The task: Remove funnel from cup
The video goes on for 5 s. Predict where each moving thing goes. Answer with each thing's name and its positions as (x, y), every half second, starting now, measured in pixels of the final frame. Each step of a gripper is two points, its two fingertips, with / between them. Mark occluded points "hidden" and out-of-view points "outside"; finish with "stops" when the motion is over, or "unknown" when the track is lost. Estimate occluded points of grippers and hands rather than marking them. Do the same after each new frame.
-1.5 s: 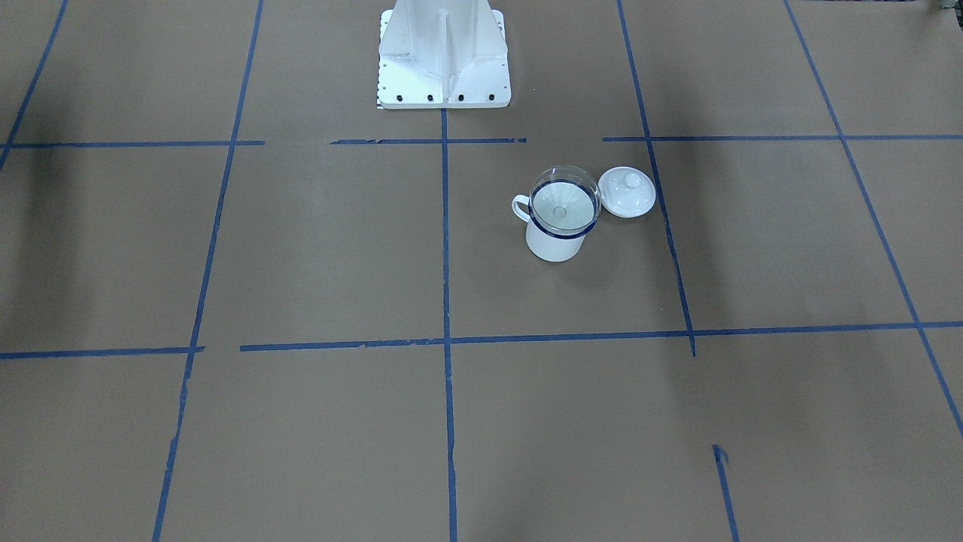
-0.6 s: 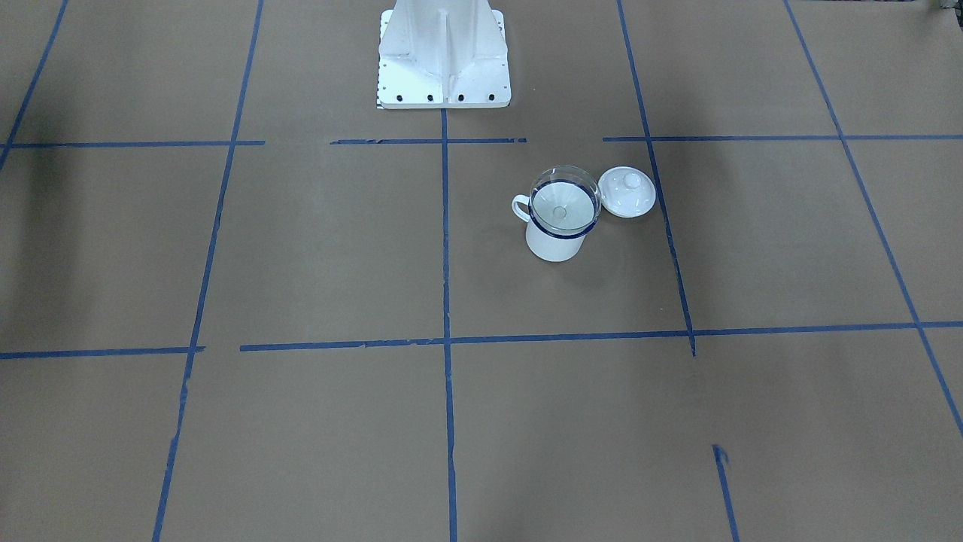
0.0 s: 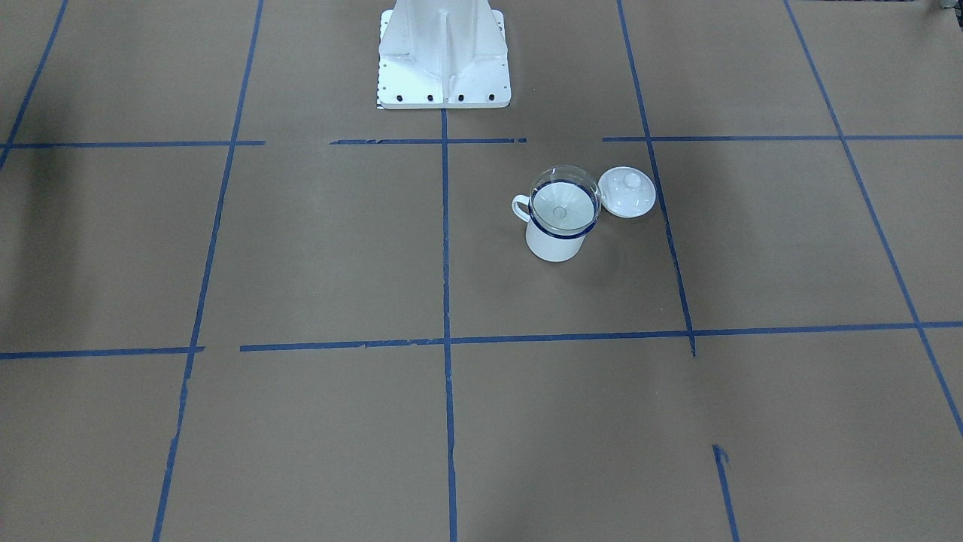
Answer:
clear plastic funnel: (564, 206) (564, 206) (564, 206) (564, 206) (564, 206) (564, 206) (565, 204) (569, 191) (574, 179) (580, 179) (600, 299)
robot's left gripper: outside outside/(898, 216) (774, 239)/(713, 240) (635, 217)/(578, 227) (578, 210)/(526, 221) (552, 216)/(516, 225) (547, 218)/(524, 224) (544, 218)/(533, 221) (543, 196)/(541, 196) (548, 181)/(545, 182) (577, 302)/(576, 303)

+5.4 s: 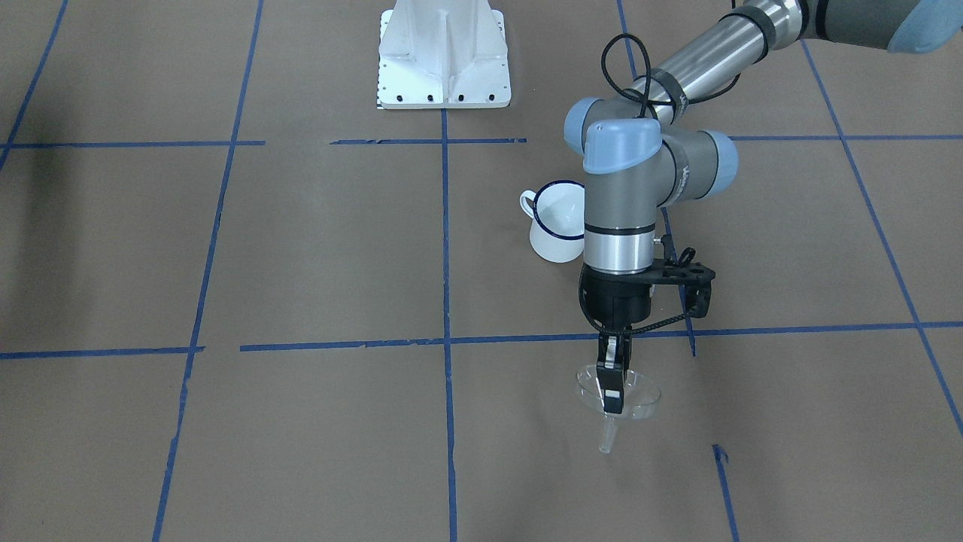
clear plastic funnel: (617, 400) (616, 420) (616, 440) stops
robot's left gripper: (614, 411)/(613, 413) (619, 455)/(619, 456) (621, 445)/(618, 459) (639, 398)/(616, 426) (672, 276)/(627, 287) (718, 188)/(667, 191) (677, 185)/(628, 186) (666, 190)/(619, 192) (661, 187)/(614, 189) (654, 187)/(611, 187) (647, 188)/(613, 188)

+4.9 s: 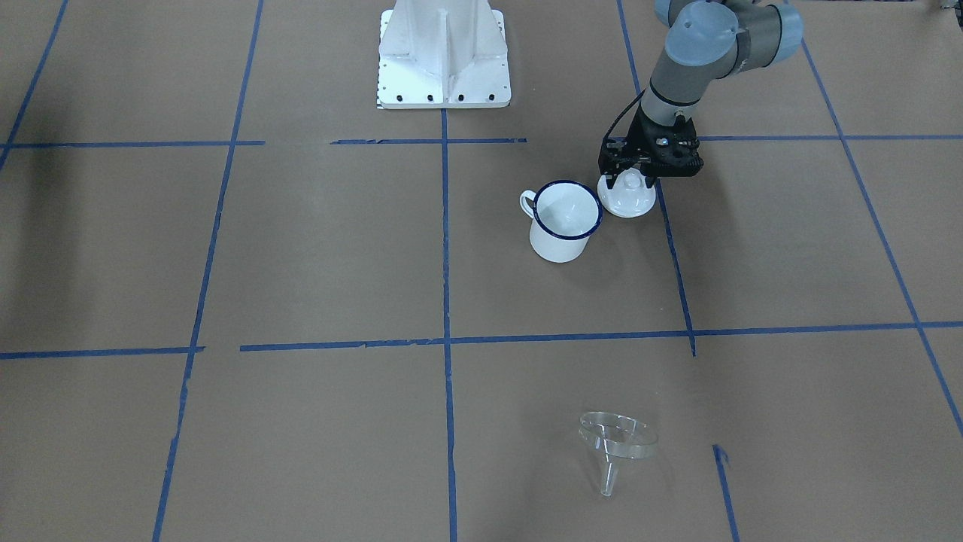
white round lid: (627, 191) (624, 190) (619, 186) (610, 173) (601, 164) (591, 182) (581, 199) (574, 210) stops
robot's left gripper: (649, 187)/(612, 188) (645, 188)/(615, 188) (637, 181)/(619, 182) (644, 150)/(625, 151) (616, 158)/(596, 159) (600, 191)/(579, 193) (592, 201)/(571, 204) (589, 203)/(568, 206) (588, 201)/(567, 204) stops

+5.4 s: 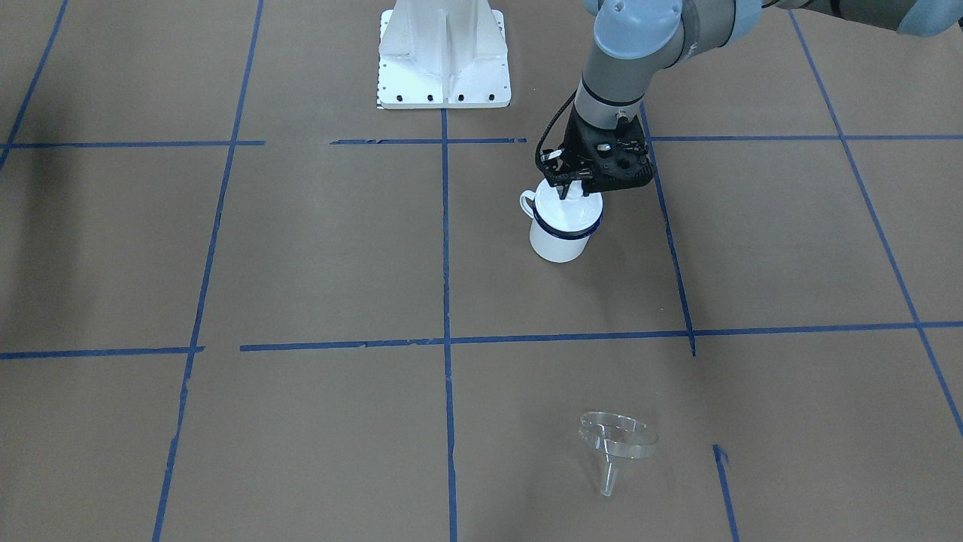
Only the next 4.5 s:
robot's left gripper: (584, 195)/(564, 198) (585, 196)/(564, 198) (602, 190)/(552, 196) (668, 207)/(610, 203) (918, 208)/(851, 198) outside outside stops

